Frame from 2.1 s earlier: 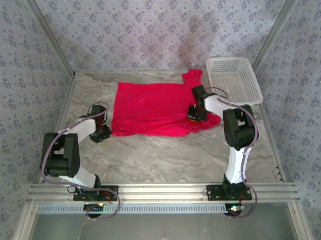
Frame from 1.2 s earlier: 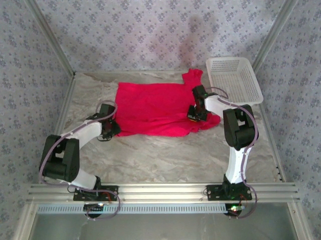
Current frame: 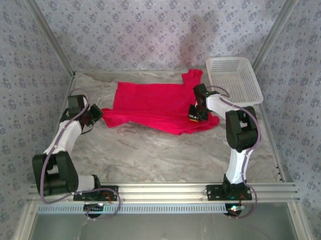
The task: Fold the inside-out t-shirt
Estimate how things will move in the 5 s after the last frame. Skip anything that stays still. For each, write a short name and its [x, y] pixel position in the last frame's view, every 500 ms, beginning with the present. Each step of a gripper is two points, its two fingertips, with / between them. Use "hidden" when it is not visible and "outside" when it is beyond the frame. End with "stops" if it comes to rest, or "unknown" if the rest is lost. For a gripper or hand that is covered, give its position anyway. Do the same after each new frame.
robot's left gripper: [100, 113]/[100, 113] [112, 112]/[119, 111] [160, 132]/[166, 139] [171, 122]/[178, 131] [175, 123]/[175, 123] [175, 120]/[175, 121] [172, 123]/[172, 123] [171, 125]/[171, 125] [168, 121]/[169, 121] [163, 120]/[167, 121] [172, 122]/[176, 128]
robot's right gripper: [192, 119]/[193, 119] [191, 133]/[201, 135] [193, 124]/[193, 124] [192, 119]/[193, 119] [194, 113]/[194, 113] [186, 101]/[187, 102] [186, 111]/[191, 113] [178, 118]/[183, 120] [182, 111]/[182, 111] [187, 104]/[187, 104] [196, 121]/[200, 124]

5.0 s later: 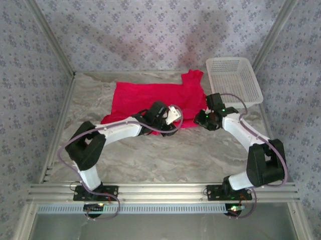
robot's left gripper: [172, 122]/[176, 128] [175, 118]/[180, 125] [175, 117]/[180, 123] [177, 116]/[177, 116] [176, 106]/[176, 106] [176, 102]/[176, 102] [175, 108]/[175, 108] [174, 108]/[174, 108] stops
robot's right gripper: [196, 122]/[200, 124] [197, 119]/[203, 122] [196, 119]/[202, 122] [188, 122]/[195, 125] [179, 126]/[179, 127] [185, 136]/[189, 137] [175, 120]/[176, 120] [186, 121]/[186, 121] [178, 120]/[183, 122] [178, 120]/[182, 122] [175, 118]/[176, 119]

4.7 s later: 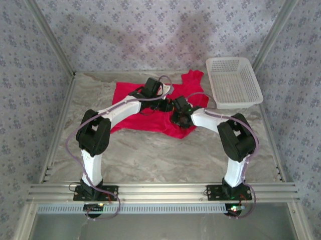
robot's left gripper: [173, 108]/[173, 108] [167, 104]/[167, 104] [167, 106]/[167, 106] [166, 117]/[172, 116] [170, 127]/[177, 124] [181, 111]/[181, 111] [173, 116]/[173, 116] [175, 111]/[175, 111] [176, 112]/[176, 112] [153, 109]/[157, 106] [126, 124]/[131, 120]
robot's right gripper: [175, 120]/[180, 122] [178, 117]/[178, 117] [184, 120]/[184, 120] [186, 127]/[187, 127] [186, 127]/[186, 127] [194, 124]/[194, 125] [190, 120]/[191, 121] [177, 123]/[184, 125] [173, 119]/[177, 121] [187, 107]/[187, 107] [197, 108]/[198, 108]

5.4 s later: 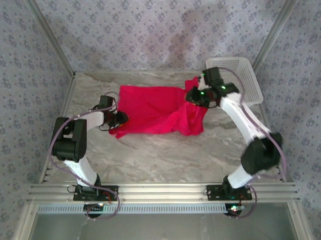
red t-shirt: [161, 109] [161, 110] [160, 111] [160, 111] [161, 111] [161, 110] [162, 109] [162, 109] [162, 109] [162, 105] [160, 85]
robot's left gripper: [124, 123]/[127, 120] [142, 112]/[146, 111] [160, 108]/[165, 107] [144, 112]/[149, 111] [130, 115]/[135, 113] [124, 125]/[127, 123] [114, 132]/[119, 129] [110, 134]/[115, 130] [112, 128]/[115, 125] [114, 127]/[114, 127] [93, 69]/[93, 69]
robot's right gripper: [186, 99]/[190, 101] [186, 110]/[192, 112] [183, 104]/[188, 106] [184, 106]/[191, 107] [187, 106]/[187, 106] [197, 87]/[198, 87] [203, 106]/[203, 106] [203, 105]/[203, 105] [202, 104]/[202, 104] [202, 104]/[203, 104] [222, 72]/[222, 73]

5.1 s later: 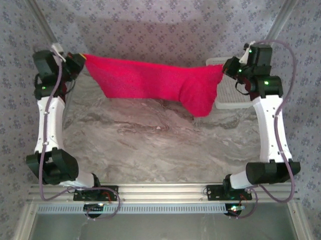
red t-shirt: [160, 82] [151, 80] [148, 74] [152, 62] [155, 50] [160, 103] [159, 109] [157, 115] [158, 116] [158, 116] [155, 117]
robot's left gripper: [85, 58]/[85, 58] [56, 21]/[56, 21] [34, 9]/[34, 9] [69, 22]/[69, 22] [64, 9]/[64, 9] [101, 114]/[101, 114] [98, 131]/[98, 131] [94, 137]/[95, 134] [109, 110]/[112, 108] [126, 98]/[128, 97] [116, 103]/[118, 101]
robot's right gripper: [226, 65]/[226, 65] [242, 43]/[243, 43] [273, 40]/[273, 41] [241, 35]/[241, 35] [249, 30]/[250, 30] [210, 122]/[211, 122] [210, 142]/[210, 143] [202, 147]/[204, 148] [198, 135]/[205, 139] [198, 134]/[205, 137] [198, 137]/[201, 139]

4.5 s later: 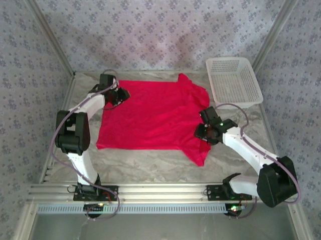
red t-shirt: [158, 116] [155, 117] [153, 117] [155, 120] [156, 123] [150, 128] [148, 129] [149, 127] [152, 122] stops
robot's left gripper: [126, 98]/[128, 97] [116, 103]/[118, 101] [103, 110]/[104, 108] [104, 108]/[105, 106] [119, 112]/[121, 110] [105, 120]/[108, 117] [119, 111]/[121, 108] [121, 114]/[124, 112] [121, 117]/[123, 115] [119, 117]/[122, 115] [118, 103]/[121, 101]
robot's right gripper: [198, 134]/[205, 137] [198, 138]/[201, 139] [204, 160]/[204, 160] [204, 151]/[212, 156] [197, 117]/[201, 119] [189, 136]/[196, 139] [180, 92]/[190, 94] [183, 92]/[183, 92] [178, 70]/[181, 70] [178, 80]/[190, 81] [176, 92]/[189, 94]

